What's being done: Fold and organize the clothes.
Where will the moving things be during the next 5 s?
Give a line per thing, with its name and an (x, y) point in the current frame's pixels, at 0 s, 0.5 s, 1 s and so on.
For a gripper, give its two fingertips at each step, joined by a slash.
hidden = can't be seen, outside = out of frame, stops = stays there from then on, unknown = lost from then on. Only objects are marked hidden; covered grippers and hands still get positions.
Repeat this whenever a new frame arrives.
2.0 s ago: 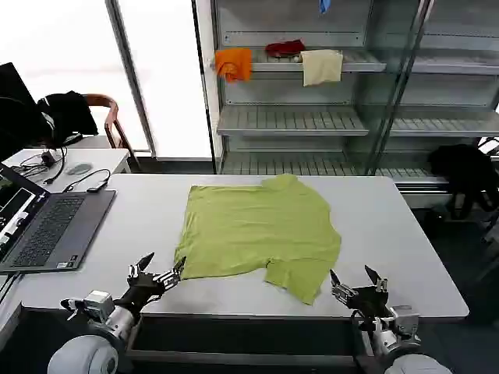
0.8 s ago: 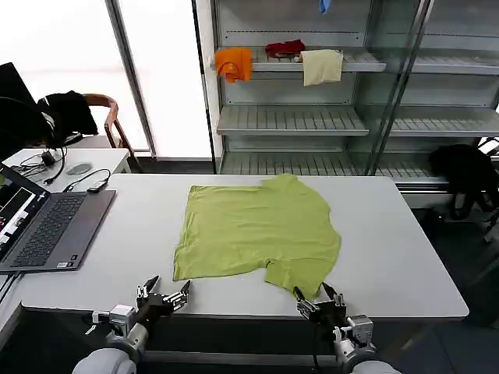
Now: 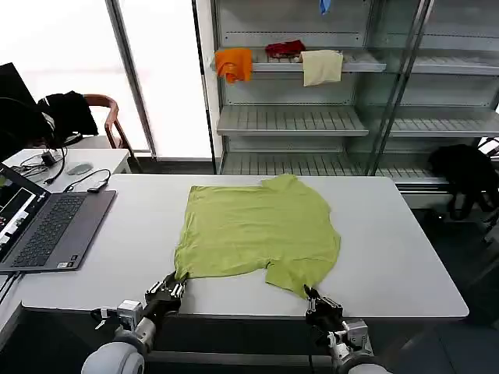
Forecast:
green T-shirt: (259, 232) (260, 231) (260, 229) (261, 221) (259, 215) stops
robot's left gripper: (181, 274)/(181, 274) (180, 267)/(180, 267) (183, 250)/(183, 250) (181, 226)/(181, 226) (184, 217)/(184, 217) (186, 220)/(186, 220) (171, 218)/(194, 215) (172, 223)/(195, 222) (173, 234)/(197, 234) (185, 238)/(185, 238) (187, 238)/(187, 238)
robot's right gripper: (306, 285)/(306, 285) (309, 272)/(309, 272) (311, 254)/(311, 254) (311, 228)/(311, 228) (307, 208)/(307, 208) (306, 204)/(306, 204) (296, 198)/(319, 197) (307, 207)/(331, 206) (322, 232)/(339, 231) (331, 237)/(331, 237) (330, 238)/(330, 238)

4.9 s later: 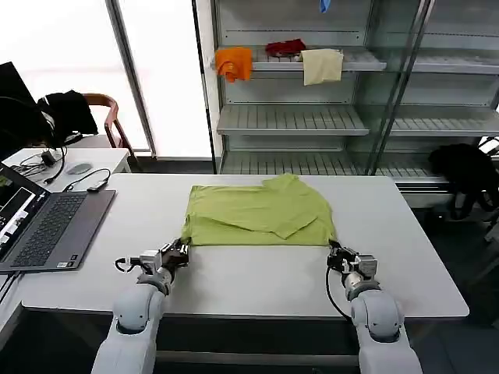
green T-shirt: (259, 213) (255, 218) (246, 238) (241, 252) (240, 255) (239, 255) (238, 255) (237, 254) (235, 254) stops
robot's left gripper: (186, 237)/(186, 237) (182, 242)/(182, 242) (166, 260)/(166, 260) (155, 281)/(161, 281) (128, 278)/(158, 277) (138, 232)/(166, 233) (156, 211)/(179, 214) (161, 216)/(178, 218) (173, 219)/(173, 219) (171, 215)/(171, 215) (167, 211)/(167, 211)
robot's right gripper: (330, 237)/(330, 237) (328, 244)/(328, 244) (325, 263)/(325, 263) (309, 290)/(337, 286) (320, 276)/(350, 274) (299, 223)/(325, 220) (282, 199)/(304, 198) (287, 202)/(294, 201) (285, 206)/(285, 206) (281, 201)/(281, 201) (270, 202)/(270, 202)

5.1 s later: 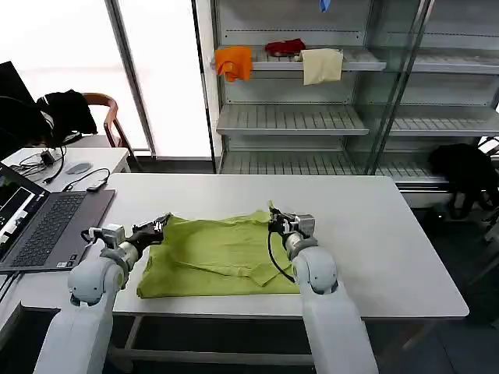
green T-shirt: (232, 254) (231, 262) (232, 266) (232, 266) (232, 266) (232, 266) (232, 266) (233, 266) (213, 262) (175, 256) (176, 256)
robot's left gripper: (168, 214)/(168, 214) (165, 230)/(165, 230) (160, 243)/(160, 243) (160, 245)/(165, 246) (145, 243)/(168, 246) (136, 252)/(163, 250) (153, 261)/(153, 261) (157, 263)/(157, 263) (142, 248)/(142, 248) (85, 217)/(85, 217) (134, 217)/(134, 217)
robot's right gripper: (270, 207)/(270, 207) (283, 231)/(283, 231) (291, 240)/(291, 240) (282, 247)/(308, 243) (297, 245)/(324, 241) (312, 222)/(340, 219) (314, 218)/(342, 215) (316, 216)/(345, 214) (322, 218)/(351, 216) (320, 221)/(348, 220) (327, 226)/(355, 225)

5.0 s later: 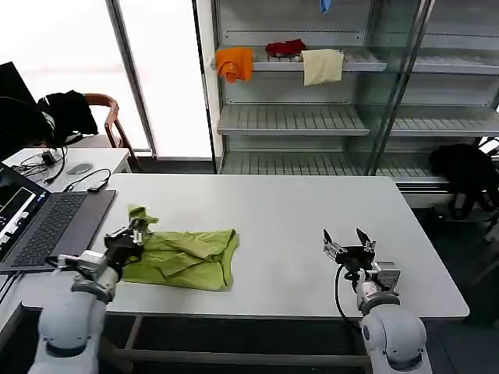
green T-shirt: (176, 256) (189, 256) (192, 259) (192, 260) (192, 260) (192, 260) (192, 260) (194, 260) (190, 258) (150, 246) (120, 237)
robot's left gripper: (134, 217)/(134, 217) (199, 229)/(199, 229) (209, 239)/(235, 248) (225, 249)/(250, 258) (212, 232)/(238, 239) (154, 230)/(180, 231) (143, 244)/(168, 244) (160, 251)/(164, 251) (168, 252)/(168, 252) (150, 241)/(150, 241) (89, 202)/(89, 202)

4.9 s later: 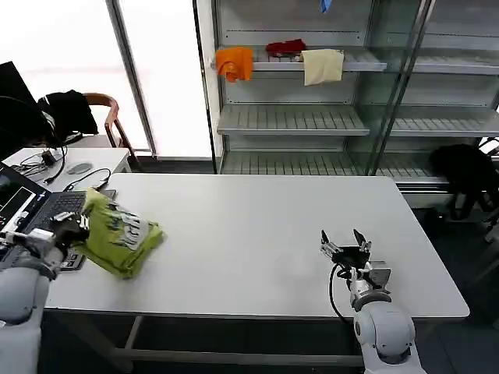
green T-shirt: (118, 236) (128, 239) (162, 243) (215, 247) (230, 254) (230, 254) (232, 253) (242, 250) (251, 246) (259, 244) (262, 243)
robot's left gripper: (97, 212)/(98, 212) (89, 187)/(90, 187) (185, 226)/(185, 226) (239, 224)/(260, 241) (261, 234)/(284, 251) (206, 210)/(233, 223) (170, 213)/(198, 222) (161, 218)/(189, 224) (156, 220)/(184, 226) (159, 222)/(188, 229) (155, 227)/(184, 233)
robot's right gripper: (324, 227)/(352, 226) (332, 234)/(359, 233) (340, 239)/(367, 238) (337, 235)/(365, 235) (310, 236)/(336, 235) (271, 243)/(294, 244) (266, 235)/(266, 235) (267, 229)/(267, 229) (275, 224)/(275, 224) (289, 217)/(308, 222) (287, 215)/(310, 216)

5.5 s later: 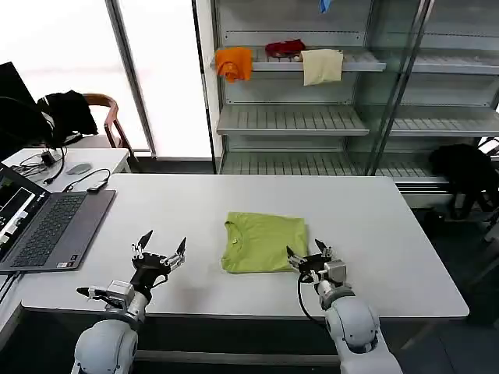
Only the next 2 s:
robot's left gripper: (155, 230)/(183, 236) (154, 234)/(182, 239) (151, 235)/(179, 240) (157, 242)/(183, 243) (161, 245)/(187, 245)
robot's right gripper: (287, 238)/(311, 233) (296, 254)/(321, 247) (311, 253)/(337, 247) (348, 251)/(377, 246) (357, 248)/(386, 243)

